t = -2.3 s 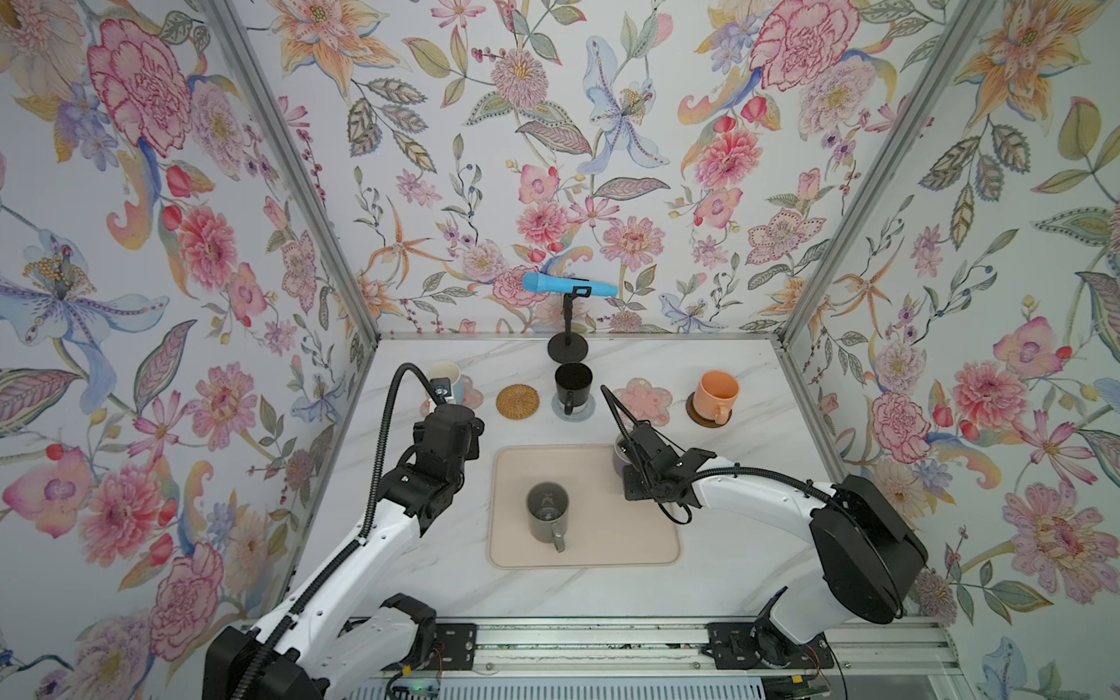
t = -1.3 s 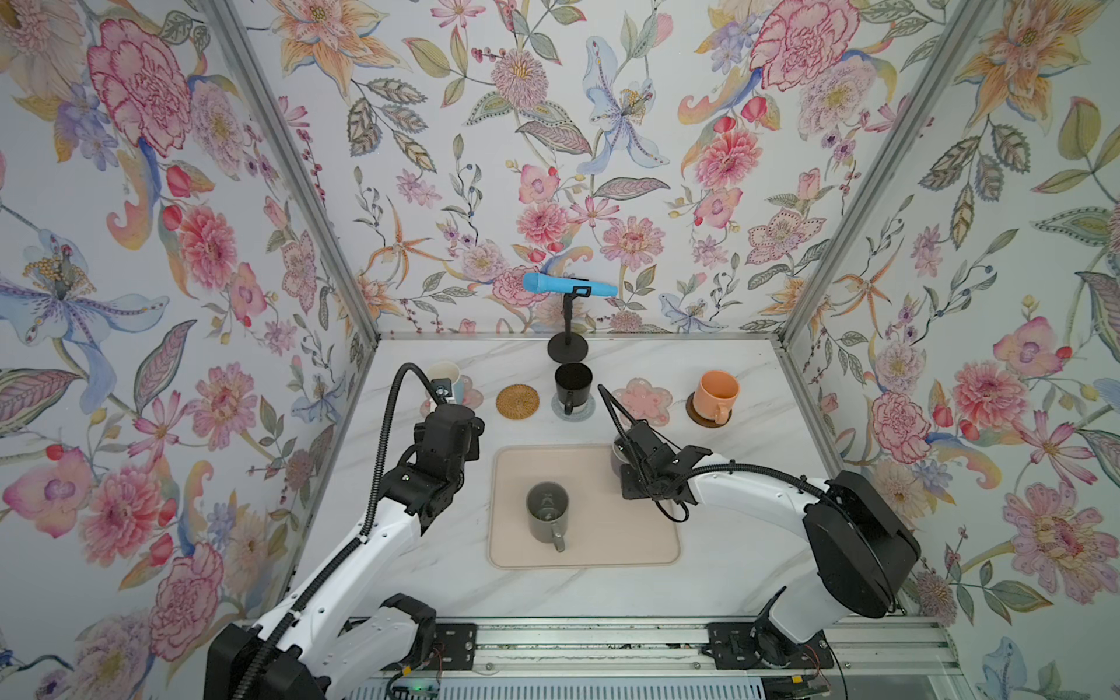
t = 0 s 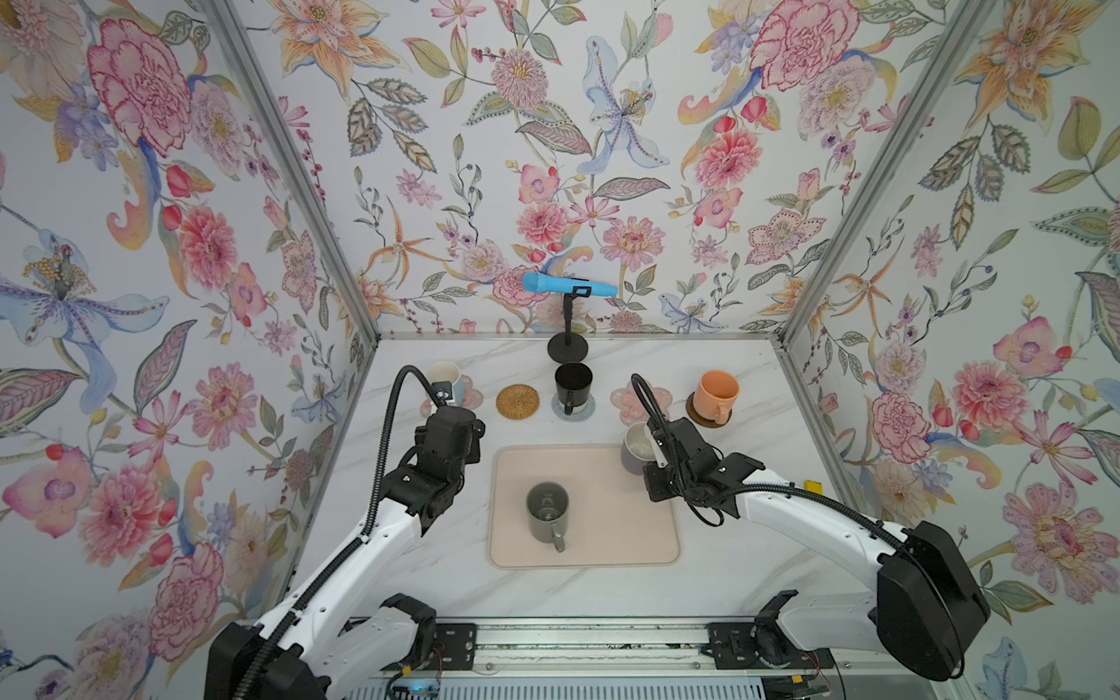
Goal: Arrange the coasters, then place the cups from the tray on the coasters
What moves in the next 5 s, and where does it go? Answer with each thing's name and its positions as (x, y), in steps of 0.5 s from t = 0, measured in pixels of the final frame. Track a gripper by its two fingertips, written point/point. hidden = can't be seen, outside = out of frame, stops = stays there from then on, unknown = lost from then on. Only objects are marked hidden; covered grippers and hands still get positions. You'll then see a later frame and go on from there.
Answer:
lavender mug: (641, 450) (649, 440) (658, 432) (663, 419) (663, 406) (658, 399) (655, 394) stops
left gripper: (443, 427)/(467, 427) (443, 427)/(467, 427) (444, 427)/(469, 427) (445, 427)/(469, 427) (447, 426)/(471, 427) (450, 421)/(475, 423) (451, 418)/(476, 420) (456, 412)/(480, 413) (461, 405)/(484, 407) stops
right gripper: (651, 466)/(658, 460) (661, 457)/(668, 452) (670, 449)/(677, 444) (674, 435)/(681, 430) (672, 421)/(679, 416) (666, 414)/(673, 409) (662, 410)/(669, 405) (658, 405)/(665, 400) stops

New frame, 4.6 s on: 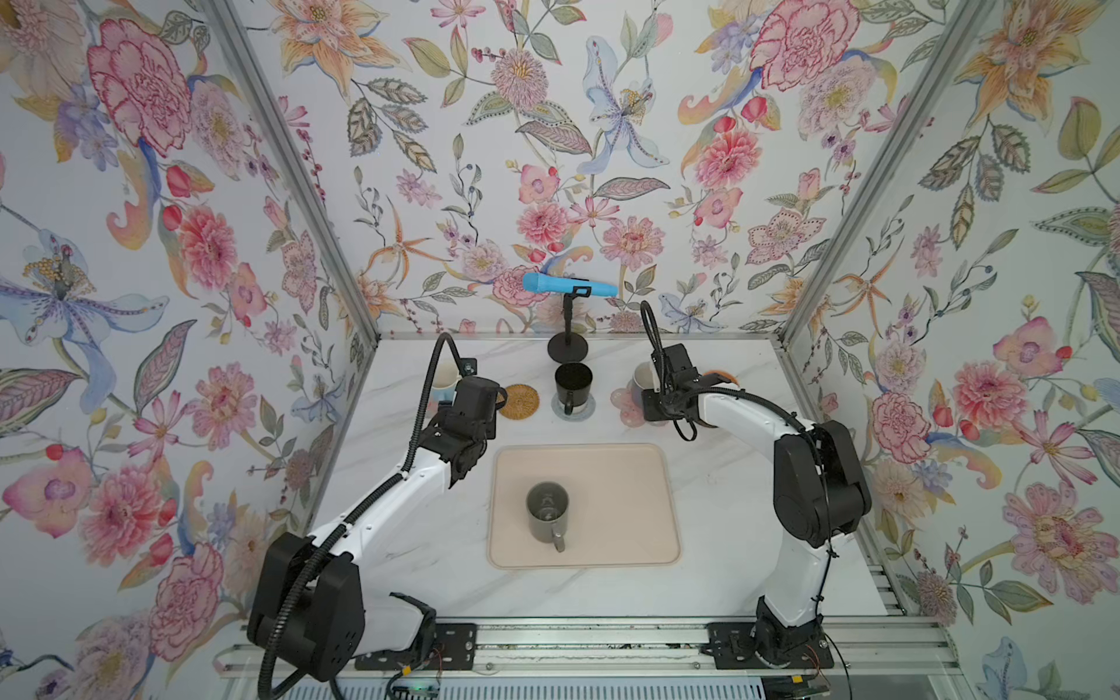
right gripper: (653, 401)/(660, 397) (651, 402)/(658, 399) (650, 404)/(657, 400) (649, 404)/(656, 401) (649, 404)/(657, 401) (647, 404)/(658, 401) (646, 404)/(660, 401) (644, 404)/(660, 400) (643, 404)/(661, 399) (648, 403)/(669, 398) (665, 408)/(686, 403)

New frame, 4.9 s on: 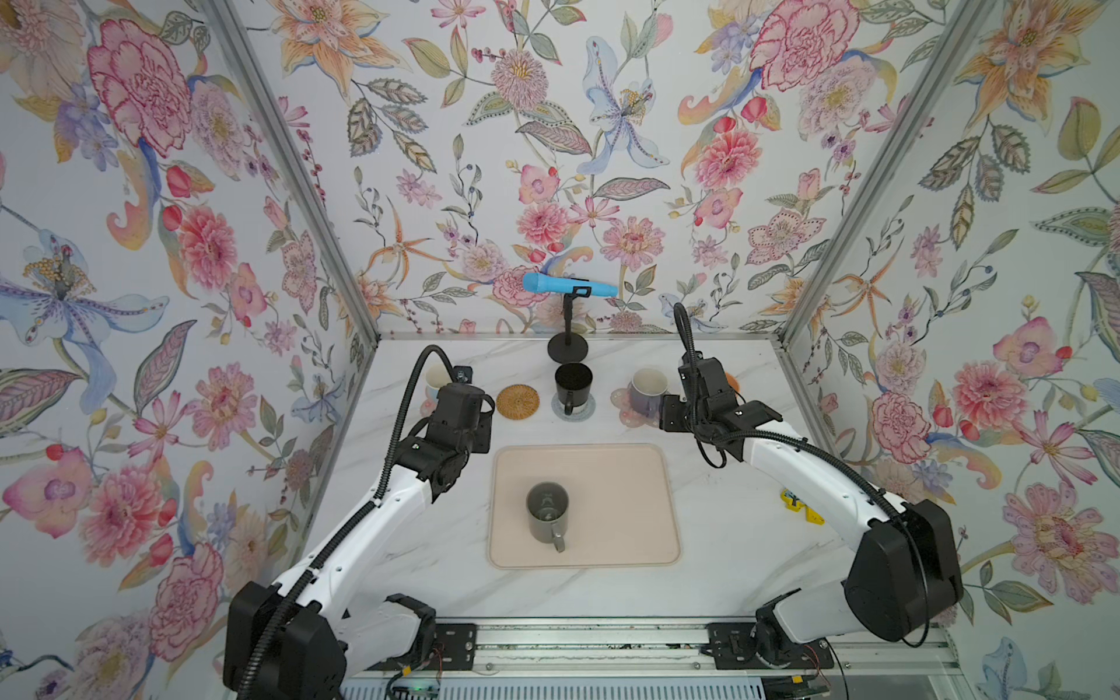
left gripper: (459, 415)/(481, 416) (464, 427)/(487, 430) (473, 443)/(496, 449) (484, 465)/(503, 474) (495, 486)/(512, 499) (517, 510)/(530, 525) (536, 523)/(546, 536) (547, 524)/(562, 534) (546, 521)/(562, 532) stops
right gripper: (663, 406)/(684, 401) (674, 418)/(695, 413) (678, 422)/(700, 416) (679, 422)/(700, 417) (679, 426)/(700, 420) (679, 428)/(700, 423) (680, 429)/(701, 423) (684, 429)/(705, 423) (687, 431)/(708, 425) stops

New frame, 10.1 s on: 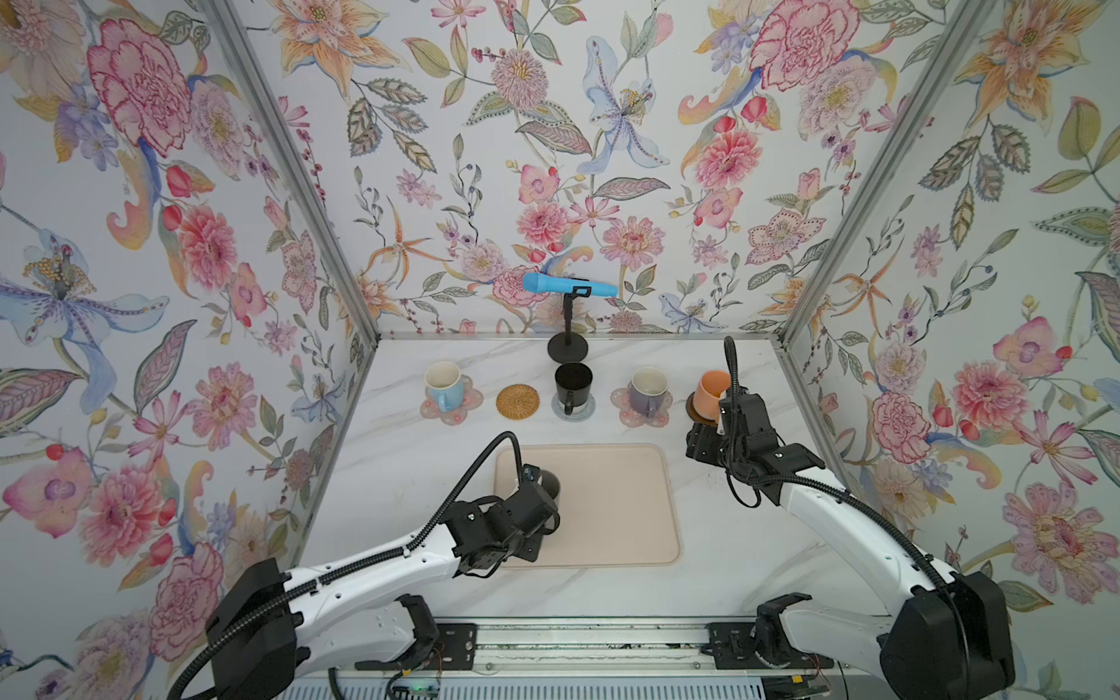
grey mug: (541, 495) (547, 490) (553, 485) (560, 481) (551, 486) (549, 492) (548, 493) (546, 492) (544, 492) (543, 480) (531, 442)
left gripper: (534, 513)/(548, 521) (539, 507)/(553, 515) (544, 501)/(558, 509) (551, 495)/(565, 504) (539, 504)/(555, 513) (539, 508)/(555, 516) (540, 508)/(553, 515) (543, 508)/(551, 513) (541, 508)/(548, 513) (539, 495)/(546, 501) (527, 457)/(534, 461)

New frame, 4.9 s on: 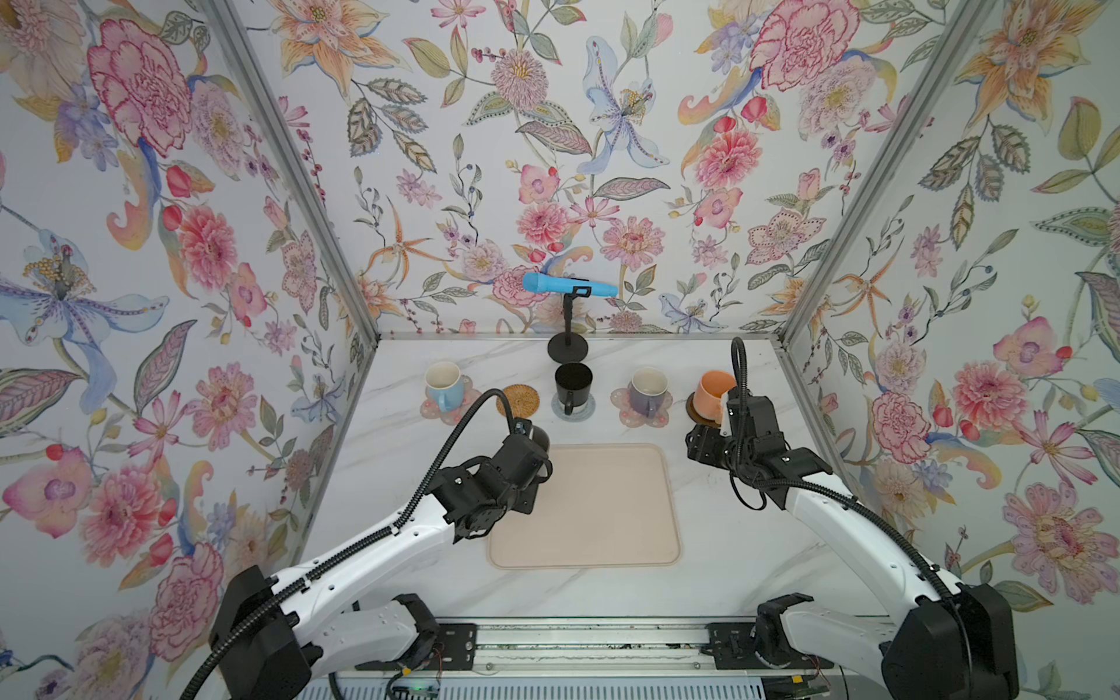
grey mug: (532, 448) (527, 416) (521, 398) (517, 389) stops
left gripper: (529, 464)/(535, 467) (522, 431)/(529, 435) (515, 413)/(522, 415) (511, 404)/(518, 405) stops

